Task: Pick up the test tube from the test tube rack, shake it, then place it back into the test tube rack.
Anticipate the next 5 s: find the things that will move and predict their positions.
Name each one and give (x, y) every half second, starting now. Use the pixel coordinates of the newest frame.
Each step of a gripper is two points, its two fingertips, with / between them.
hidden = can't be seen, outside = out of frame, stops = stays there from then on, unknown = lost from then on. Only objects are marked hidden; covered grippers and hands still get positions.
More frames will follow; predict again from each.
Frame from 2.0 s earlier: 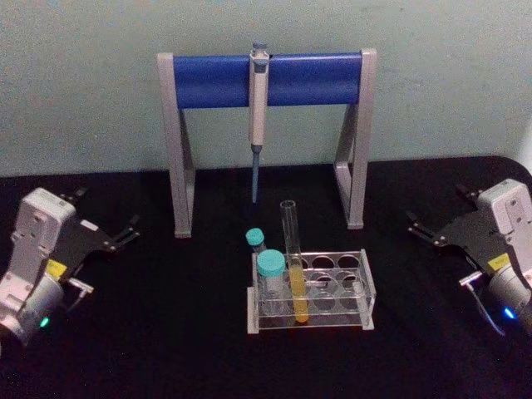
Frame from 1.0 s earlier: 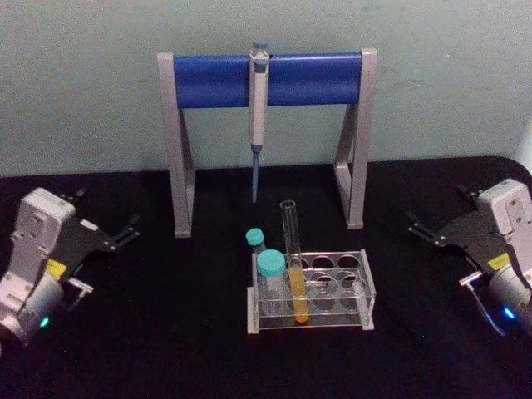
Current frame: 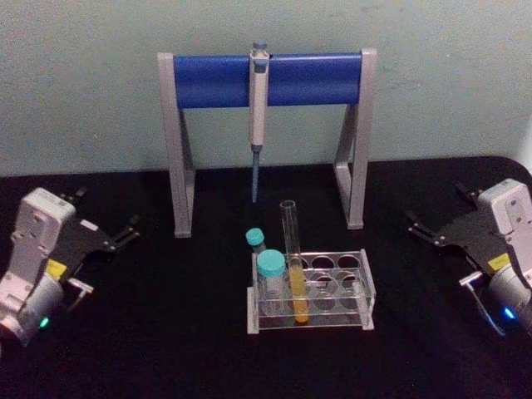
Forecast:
robot's right gripper: (413, 213)/(460, 187) (406, 225)/(454, 198) (364, 234)/(408, 207) (305, 247)/(342, 215) (279, 244)/(313, 212) (272, 239)/(305, 209) (268, 242)/(300, 210) (269, 239)/(299, 211) (276, 232)/(292, 217) (282, 228)/(290, 221) (283, 225)/(291, 217)

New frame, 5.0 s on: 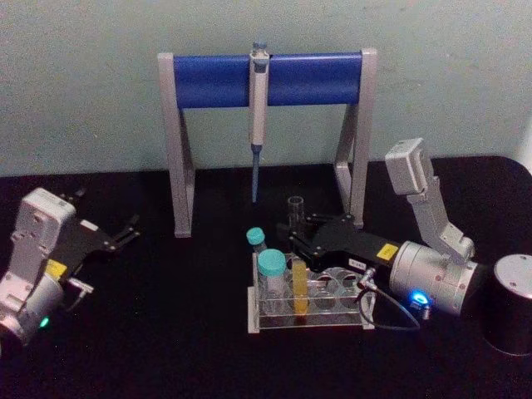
glass test tube with orange liquid: (298, 255) (301, 258) (305, 238) (318, 189) (335, 190) (351, 192) (325, 184) (318, 188) (323, 201) (325, 203) (324, 172)
robot's right gripper: (283, 225)/(291, 217) (287, 229)/(295, 220) (292, 209)/(301, 199) (307, 159)/(317, 150) (311, 151)/(320, 142) (340, 162)/(350, 154) (307, 167)/(316, 159) (314, 141)/(324, 133) (338, 158)/(348, 149) (310, 169)/(319, 161) (313, 140)/(324, 132)

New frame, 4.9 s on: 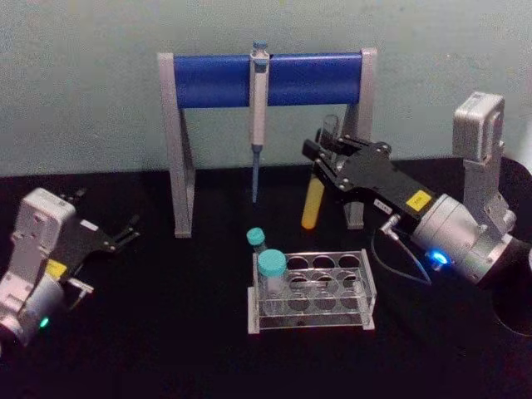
glass test tube with orange liquid: (320, 172) (339, 170) (348, 209) (341, 197) (334, 185) (327, 173) (319, 190) (312, 207) (304, 224) (304, 231) (303, 239)
robot's right gripper: (311, 141)/(322, 133) (329, 141)/(339, 133) (336, 174)/(346, 165) (303, 151)/(313, 142) (314, 139)/(325, 132) (318, 141)/(328, 134) (314, 151)/(325, 143) (298, 174)/(308, 165) (293, 192)/(302, 183) (293, 198)/(302, 189) (291, 207)/(300, 198)

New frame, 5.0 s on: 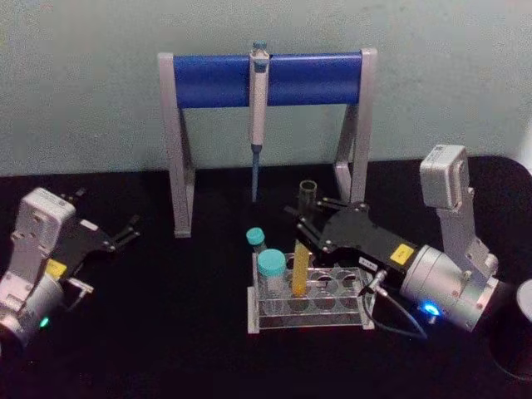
glass test tube with orange liquid: (303, 239) (302, 250) (300, 261) (300, 266) (301, 267) (301, 267) (300, 266) (294, 262) stops
robot's right gripper: (291, 207)/(300, 198) (289, 222)/(298, 213) (287, 233)/(296, 224) (287, 237)/(296, 228) (288, 238)/(297, 229) (288, 238)/(297, 229) (288, 238)/(297, 229) (279, 244)/(302, 222) (273, 251)/(309, 216) (273, 245)/(310, 209) (286, 191)/(328, 154)

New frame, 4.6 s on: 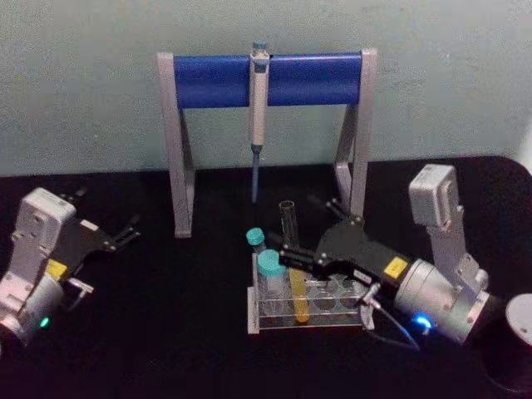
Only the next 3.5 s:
robot's right gripper: (273, 237)/(310, 201) (295, 180)/(340, 144) (362, 162)/(417, 138) (378, 212)/(430, 199) (386, 245)/(436, 235) (383, 256)/(432, 247) stops

